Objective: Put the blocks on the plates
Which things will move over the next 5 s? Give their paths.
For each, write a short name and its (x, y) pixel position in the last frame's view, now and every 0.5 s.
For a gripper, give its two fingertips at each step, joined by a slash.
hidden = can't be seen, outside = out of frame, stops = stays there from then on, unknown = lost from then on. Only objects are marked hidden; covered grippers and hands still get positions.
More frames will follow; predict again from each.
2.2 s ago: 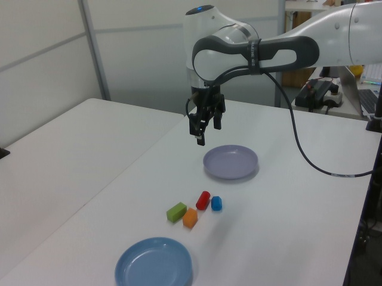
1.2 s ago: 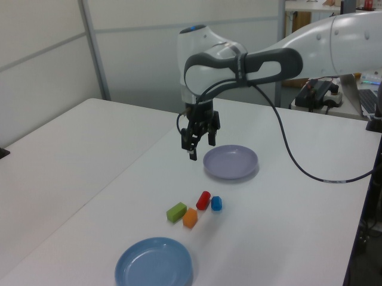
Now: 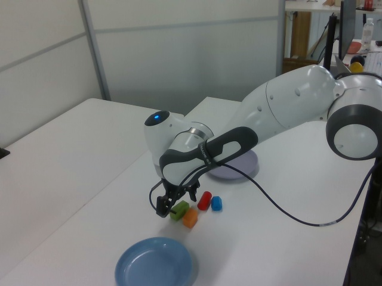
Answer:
green block: (179, 210) (180, 209) (181, 209) (165, 203) (154, 234) (157, 251) (159, 255) stops
gripper: (193, 201)/(174, 218) (192, 200)/(173, 217) (189, 203)/(176, 215) (170, 196)/(156, 208) (162, 227)/(149, 243) (163, 240)/(151, 261) (172, 224)/(157, 250) (193, 198)/(177, 219) (196, 205)/(181, 226) (199, 212)/(186, 232) (195, 214)/(187, 226)

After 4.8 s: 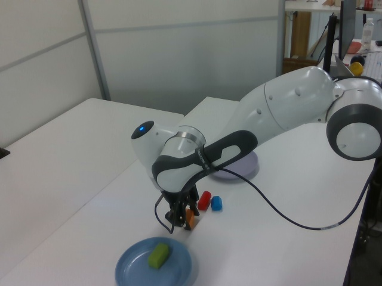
orange block: (188, 219) (178, 213) (162, 240) (169, 255) (173, 264) stops
red cylinder block: (204, 201) (204, 201) (204, 201) (204, 201) (204, 201) (204, 201) (204, 201) (204, 201) (204, 201) (204, 201) (197, 186)
gripper: (196, 216)/(189, 229) (188, 208)/(180, 220) (170, 234)/(164, 250) (177, 250)/(172, 266) (178, 248)/(173, 268) (187, 212)/(175, 236) (210, 181)/(195, 198) (214, 186)/(200, 203) (216, 191)/(202, 208) (214, 196)/(206, 208) (207, 185)/(199, 197)

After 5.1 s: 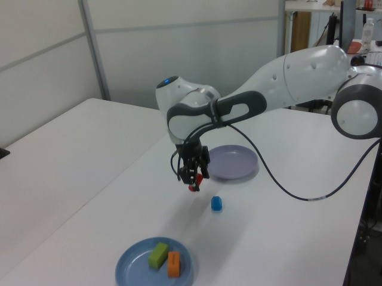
red cylinder block: (196, 182) (206, 158) (222, 154) (235, 153) stops
blue block: (217, 203) (217, 203) (217, 203) (217, 203) (217, 203) (217, 203) (217, 203) (217, 203) (217, 203) (208, 202) (193, 199)
gripper: (207, 178)/(198, 190) (218, 151)/(208, 161) (235, 159)/(230, 164) (233, 150)/(224, 160) (227, 147)/(218, 163) (224, 167)/(222, 185) (224, 177)/(223, 197) (224, 186)/(223, 206) (225, 194)/(224, 210) (224, 198)/(224, 206) (220, 181)/(220, 188)

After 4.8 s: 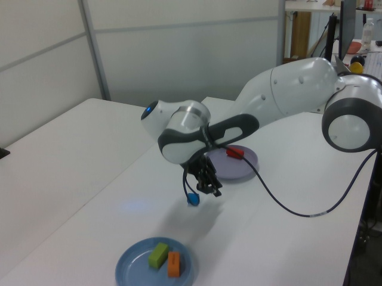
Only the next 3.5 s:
blue block: (193, 199) (193, 199) (193, 199) (193, 198) (193, 197) (205, 170) (230, 155) (226, 161)
gripper: (220, 187)/(219, 195) (206, 181)/(205, 193) (197, 184)/(193, 203) (197, 192)/(195, 203) (196, 193)/(195, 201) (208, 165)/(205, 172) (234, 154)/(230, 161) (230, 141)/(221, 157)

